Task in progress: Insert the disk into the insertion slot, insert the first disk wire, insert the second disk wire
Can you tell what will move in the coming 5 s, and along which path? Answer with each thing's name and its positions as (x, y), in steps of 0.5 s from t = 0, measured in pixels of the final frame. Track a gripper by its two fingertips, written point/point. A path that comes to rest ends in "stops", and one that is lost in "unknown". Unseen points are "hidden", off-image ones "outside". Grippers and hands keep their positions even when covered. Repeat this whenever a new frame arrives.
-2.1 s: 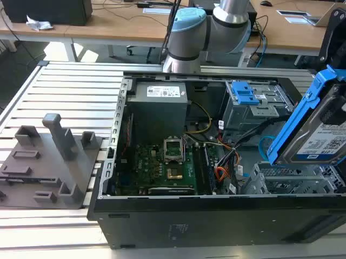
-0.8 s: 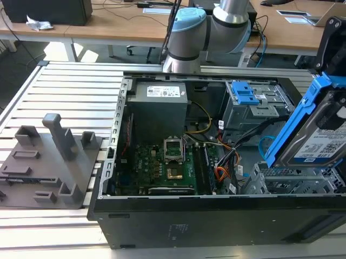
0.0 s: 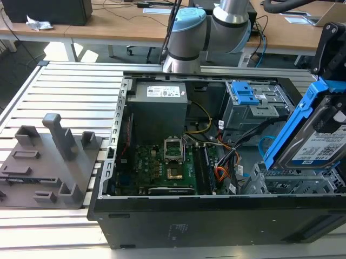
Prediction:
hard disk in blue caddy: (324, 128) (323, 130) (321, 132) (320, 134) (319, 135) (318, 137) (316, 138) (315, 140) (313, 141) (312, 142) (311, 143)
gripper: (312, 113)/(323, 128) (311, 115)/(322, 130) (310, 117)/(320, 131) (309, 118)/(319, 133) (308, 119)/(318, 134) (307, 121)/(317, 136) (305, 123)/(315, 138) (306, 122)/(315, 136) (306, 119)/(315, 133) (303, 123)/(312, 137) (299, 128)/(308, 141)

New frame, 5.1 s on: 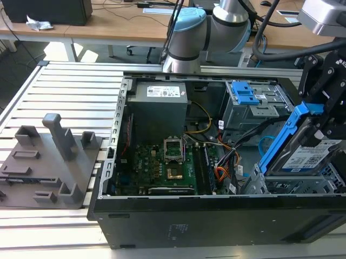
hard disk in blue caddy: (310, 144) (309, 145) (308, 146) (307, 148) (305, 149) (305, 150) (301, 155) (291, 169) (277, 190) stops
gripper: (299, 128)/(308, 142) (298, 130)/(306, 143) (297, 131)/(305, 144) (296, 133)/(304, 147) (294, 136)/(302, 149) (294, 136)/(301, 149) (294, 136)/(301, 150) (293, 134)/(303, 151) (292, 133)/(304, 153) (294, 138)/(300, 148) (297, 143)/(297, 143)

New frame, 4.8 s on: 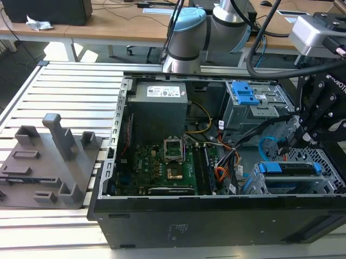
gripper: (296, 141)/(298, 145) (297, 143)/(297, 143) (298, 143)/(298, 143) (301, 143)/(301, 143) (300, 145)/(300, 145) (299, 146)/(299, 146) (297, 148)/(297, 148) (296, 151)/(296, 152) stops

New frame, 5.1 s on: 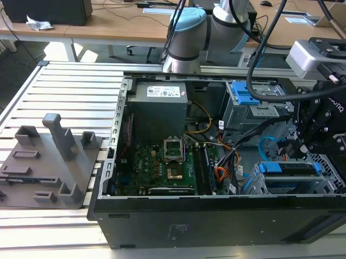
gripper: (295, 153)/(295, 153) (295, 153)/(295, 153) (293, 150)/(297, 157) (292, 146)/(299, 159) (294, 144)/(301, 157) (293, 138)/(300, 150) (289, 131)/(295, 143) (286, 127)/(292, 138) (286, 126)/(292, 137) (292, 129)/(298, 140) (290, 134)/(296, 145)

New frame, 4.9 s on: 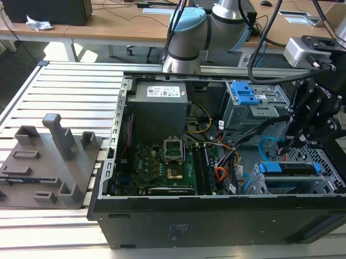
multicoloured power wire with black connector: (287, 148) (287, 148) (287, 148) (287, 148) (288, 148) (289, 148) (291, 150) (293, 152) (294, 153) stops
gripper: (290, 134)/(296, 144) (290, 134)/(296, 145) (292, 138)/(294, 141) (292, 139)/(294, 141) (295, 138)/(296, 141) (296, 139)/(297, 142) (298, 144)/(300, 147) (300, 148)/(302, 151) (302, 150)/(303, 153) (302, 152)/(304, 155) (302, 153)/(303, 156)

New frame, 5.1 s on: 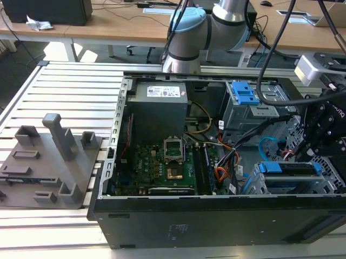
gripper: (302, 153)/(303, 156) (301, 154)/(302, 157) (301, 156)/(302, 159) (301, 157)/(302, 161) (301, 158)/(303, 161) (302, 158)/(304, 161) (302, 160)/(304, 163) (302, 161)/(304, 164) (301, 159)/(305, 166) (307, 153)/(311, 159) (311, 153)/(311, 154)

